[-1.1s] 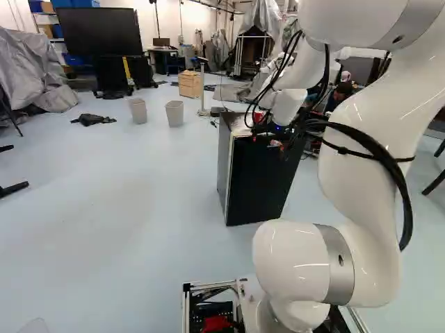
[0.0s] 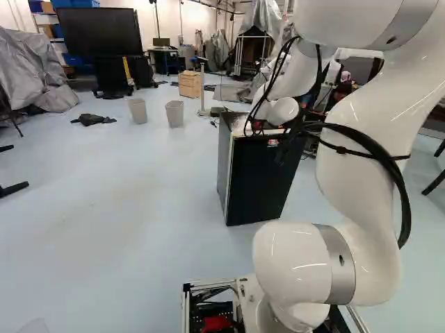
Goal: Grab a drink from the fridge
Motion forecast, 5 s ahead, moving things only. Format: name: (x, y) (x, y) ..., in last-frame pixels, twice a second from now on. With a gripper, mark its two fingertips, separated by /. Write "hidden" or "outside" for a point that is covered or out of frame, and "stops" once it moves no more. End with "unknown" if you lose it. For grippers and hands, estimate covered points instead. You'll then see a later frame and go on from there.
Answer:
robot's right gripper: (254, 120)/(278, 124) (250, 115)/(274, 115) (245, 113)/(268, 112) (245, 118)/(267, 116) (245, 117)/(267, 116) (251, 116)/(259, 116) (252, 112)/(259, 111) (252, 106)/(261, 105) (253, 102)/(261, 101) (252, 103)/(260, 102) (249, 106)/(258, 105)

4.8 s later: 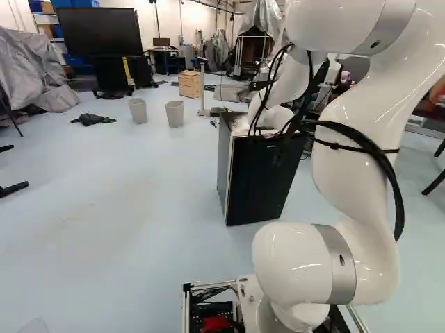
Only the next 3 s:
red drink can: hidden hidden hidden (245, 138) (245, 142) (245, 146) (245, 149)
robot's right gripper: (250, 104)/(259, 104) (247, 109)/(256, 108) (243, 118)/(252, 118) (240, 130)/(250, 130) (239, 140)/(249, 140) (239, 145)/(249, 145) (239, 146)/(249, 145)

